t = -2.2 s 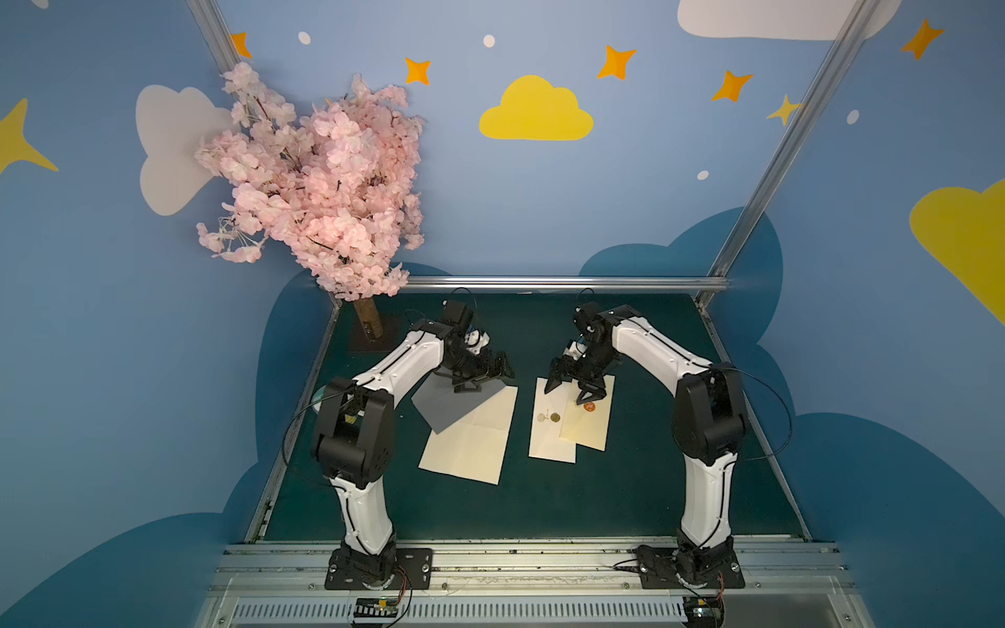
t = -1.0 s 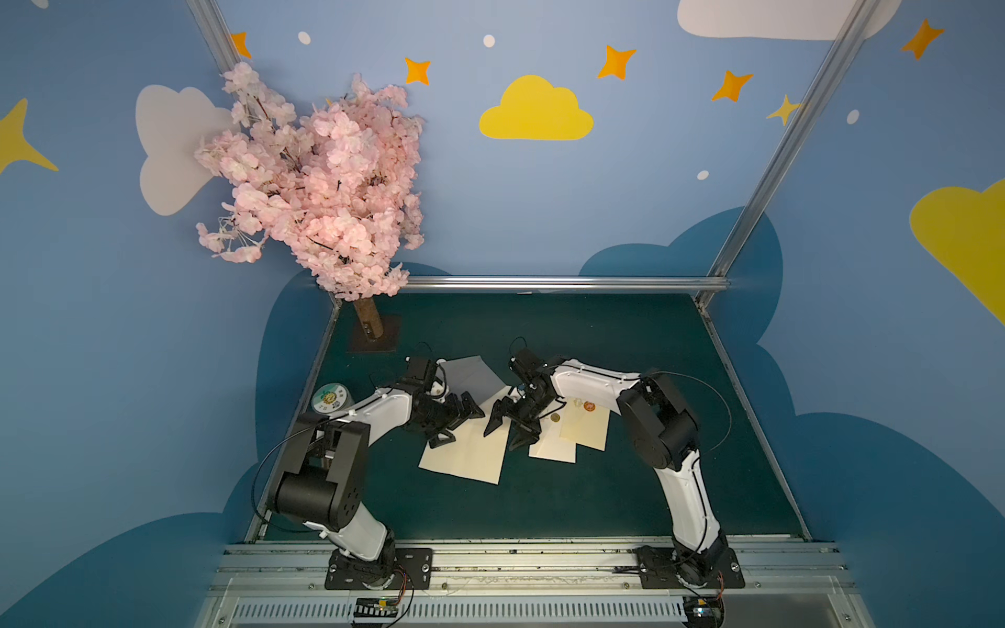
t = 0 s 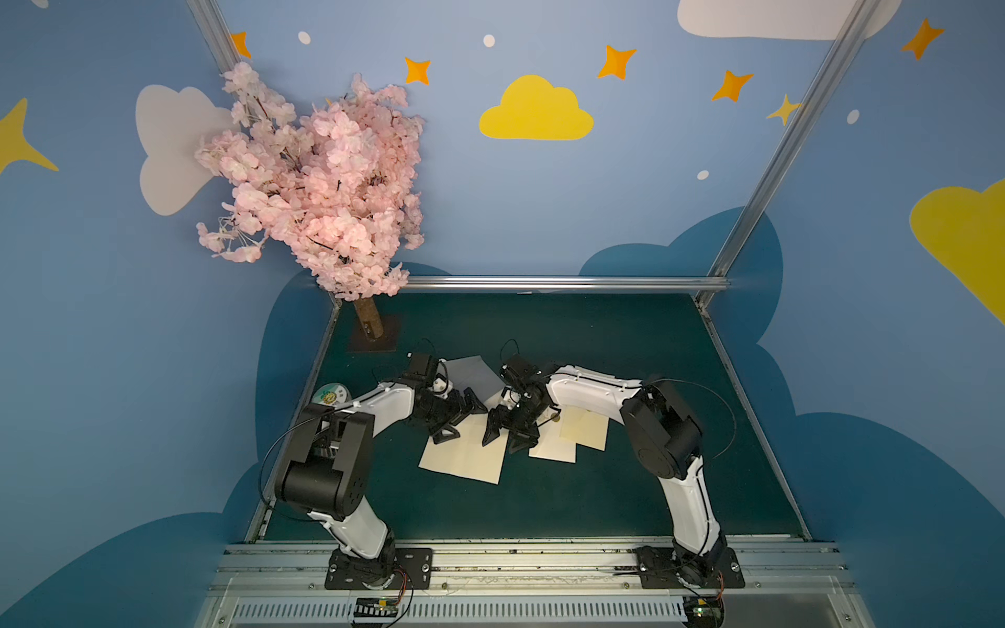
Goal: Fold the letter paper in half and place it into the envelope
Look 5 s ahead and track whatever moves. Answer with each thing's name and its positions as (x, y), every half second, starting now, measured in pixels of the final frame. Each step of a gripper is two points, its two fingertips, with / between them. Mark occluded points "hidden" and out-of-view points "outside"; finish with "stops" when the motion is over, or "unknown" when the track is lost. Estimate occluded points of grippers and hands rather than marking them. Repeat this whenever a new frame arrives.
cream letter paper: (471, 429) (471, 428) (470, 428) (470, 427) (467, 424) (470, 424) (473, 425) (489, 421) (515, 414) (532, 410) (540, 401)
robot's left gripper: (460, 433)/(486, 411) (450, 436)/(476, 413) (451, 435)/(476, 412) (451, 435)/(476, 412) (451, 435)/(476, 412) (454, 434)/(477, 410) (453, 433)/(476, 410) (449, 404)/(476, 383) (462, 400)/(488, 380) (486, 397)/(510, 375) (490, 397)/(513, 372)
robot's right gripper: (486, 444)/(510, 450) (493, 441)/(518, 445) (492, 440)/(518, 445) (484, 424)/(507, 429) (481, 422)/(495, 427) (473, 442)/(489, 448) (494, 449)/(497, 451) (506, 440)/(506, 440) (528, 421)/(528, 421) (532, 419)/(532, 419) (550, 403)/(550, 403)

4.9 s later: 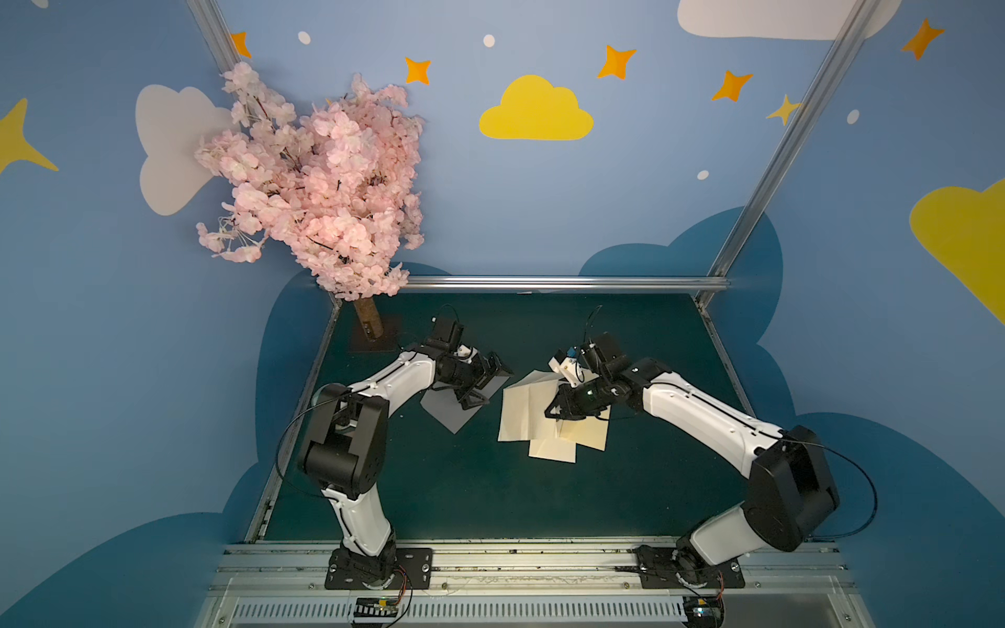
cream letter paper: (537, 405) (553, 385) (537, 405) (531, 408) (528, 409) (528, 408) (528, 408) (526, 408) (518, 407) (508, 406) (507, 403)
robot's left gripper: (489, 399)/(512, 374) (492, 385)/(515, 361) (480, 376)/(508, 358) (474, 375)/(503, 359) (480, 389)/(510, 375) (502, 393)/(524, 383) (516, 391)/(516, 391) (511, 401)/(511, 401) stops
robot's right gripper: (547, 412)/(547, 412) (560, 387)/(560, 387) (554, 405)/(554, 405) (541, 410)/(541, 410) (549, 394)/(552, 397) (554, 397)/(577, 409) (553, 399)/(575, 412) (544, 395)/(564, 409) (531, 386)/(541, 399) (521, 388)/(526, 397) (518, 390)/(525, 400)

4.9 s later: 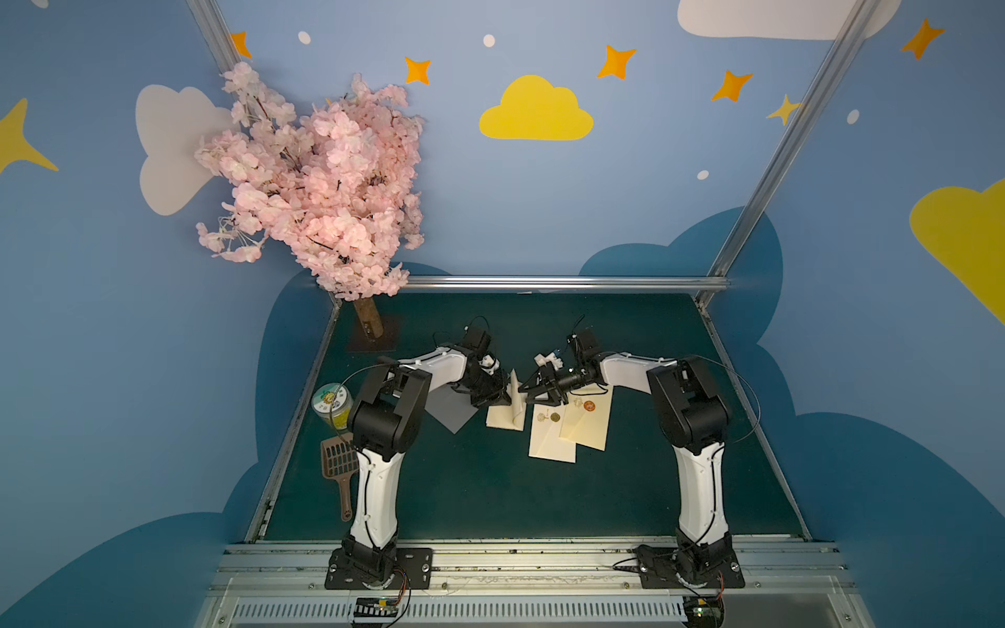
cream letter paper: (507, 403) (506, 403) (506, 403) (506, 405) (507, 406) (504, 403) (506, 403) (509, 397) (513, 388) stops
robot's left gripper: (510, 402)/(510, 402) (500, 402)/(501, 402) (498, 383)/(498, 383) (511, 386)/(511, 386) (498, 402)/(498, 402) (499, 401)/(499, 401) (501, 400)/(501, 400) (487, 390)/(506, 379) (499, 371)/(516, 355) (508, 366)/(510, 363) (506, 360)/(506, 360)
robot's right gripper: (519, 392)/(526, 401) (517, 392)/(524, 401) (515, 395)/(526, 404) (517, 397)/(528, 405) (512, 394)/(529, 406) (502, 395)/(517, 406) (506, 411)/(514, 419) (518, 407)/(518, 407) (521, 400)/(521, 400) (521, 402)/(521, 402) (514, 392)/(523, 406)

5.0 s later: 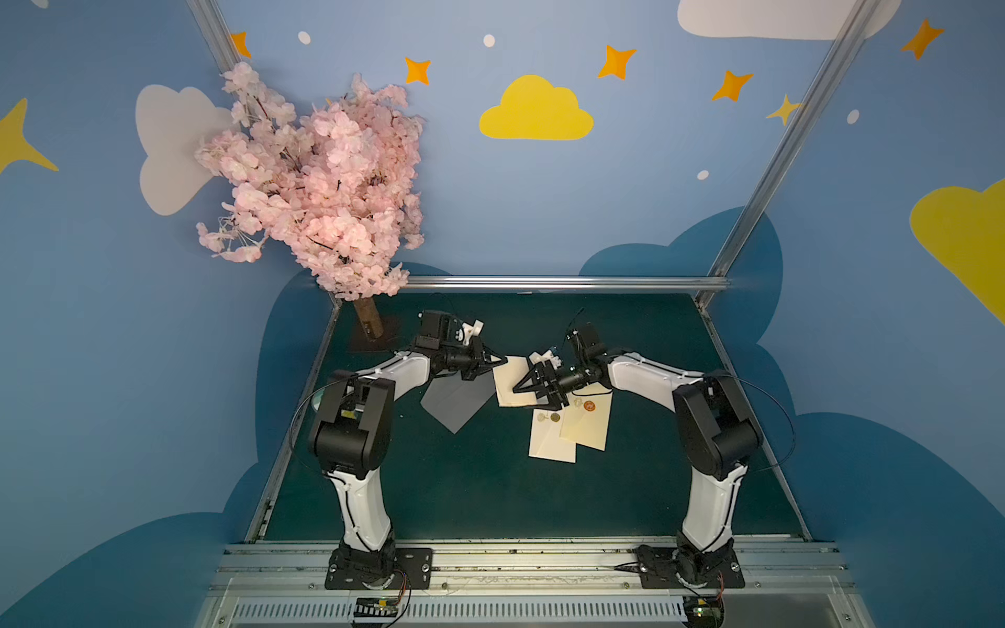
cream letter paper: (515, 382) (512, 365) (511, 357) (511, 356) (512, 357) (514, 361) (518, 361) (525, 360) (520, 360) (517, 357) (518, 350)
robot's left gripper: (506, 360)/(506, 360) (500, 344)/(500, 343) (498, 340)/(498, 340) (495, 334)/(495, 334) (493, 339)/(510, 317) (496, 352)/(508, 335) (509, 353)/(516, 342) (524, 347)/(524, 347) (514, 350)/(514, 350) (506, 339)/(506, 339) (509, 338)/(509, 338)
robot's right gripper: (514, 392)/(523, 406) (502, 358)/(505, 373) (508, 354)/(509, 361) (514, 360)/(516, 367) (523, 362)/(523, 362) (528, 368)/(528, 368) (534, 366)/(534, 366) (535, 365)/(536, 365) (524, 353)/(536, 374) (519, 358)/(526, 380) (517, 344)/(519, 356)

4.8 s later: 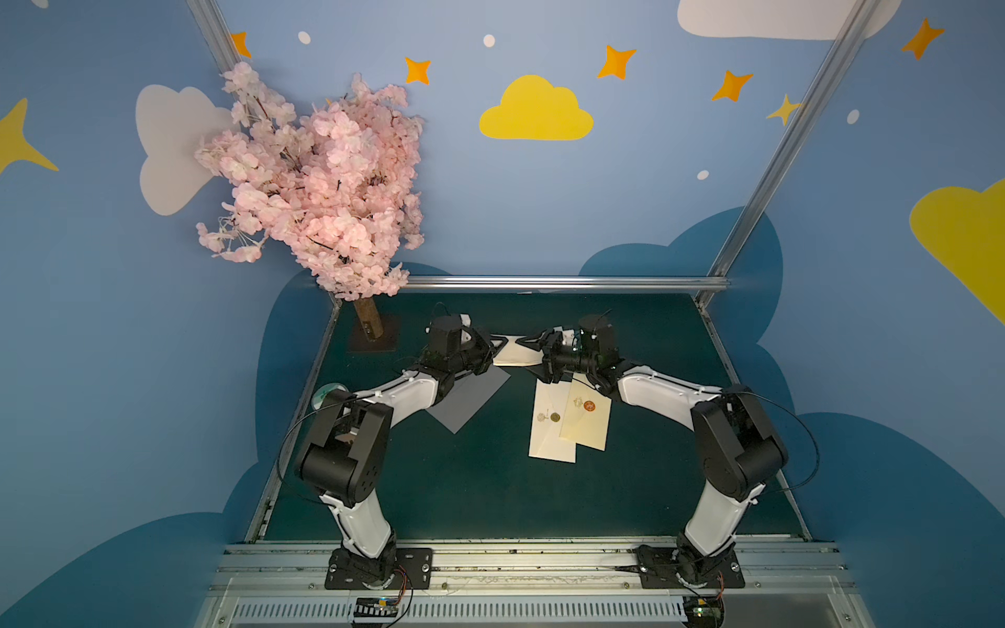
cream letter paper: (517, 352) (519, 348) (521, 348) (519, 356) (514, 359) (513, 361) (517, 357) (520, 359) (529, 364) (544, 364) (551, 364)
robot's left gripper: (506, 340)/(506, 339) (511, 343)/(514, 334) (510, 351)/(517, 342) (515, 353)/(515, 353) (508, 355)/(508, 355) (504, 359)/(504, 359) (510, 354)/(510, 354) (516, 356)/(516, 356) (507, 361)/(518, 347) (469, 372)/(494, 357) (439, 360)/(469, 349)
robot's right gripper: (518, 342)/(522, 362) (520, 351)/(520, 351) (521, 347)/(521, 347) (525, 362)/(525, 362) (522, 362)/(526, 373) (514, 354)/(516, 364) (520, 353)/(521, 360) (521, 355)/(522, 361) (531, 360)/(531, 360) (546, 360)/(546, 360) (552, 360)/(552, 360)

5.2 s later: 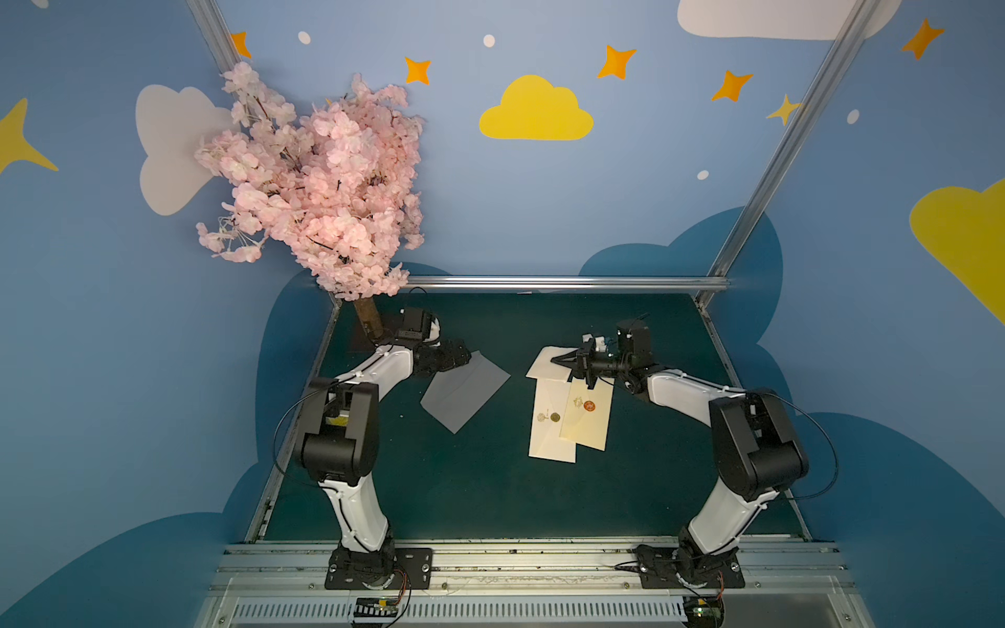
cream letter paper: (553, 364) (557, 363) (559, 363) (561, 363) (562, 364) (556, 364) (531, 375) (518, 382) stops
gray envelope: (466, 391) (466, 391) (466, 391) (472, 387) (477, 383) (487, 388) (498, 392) (499, 397) (499, 399) (492, 392) (497, 390)
robot's left gripper: (439, 366)/(469, 355) (438, 369)/(466, 359) (429, 368)/(455, 358) (440, 370)/(456, 364) (452, 371)/(452, 371) (464, 372)/(464, 372) (483, 371)/(483, 371) (495, 378)/(495, 378) (503, 378)/(503, 378) (508, 374)/(508, 374) (504, 370)/(504, 370)
robot's right gripper: (553, 360)/(553, 360) (558, 359)/(558, 359) (559, 359)/(559, 359) (562, 358)/(562, 358) (564, 359)/(564, 359) (554, 362)/(554, 362) (524, 374)/(524, 374) (501, 385)/(501, 385) (495, 386)/(495, 386) (500, 383)/(500, 383) (502, 381)/(509, 388)

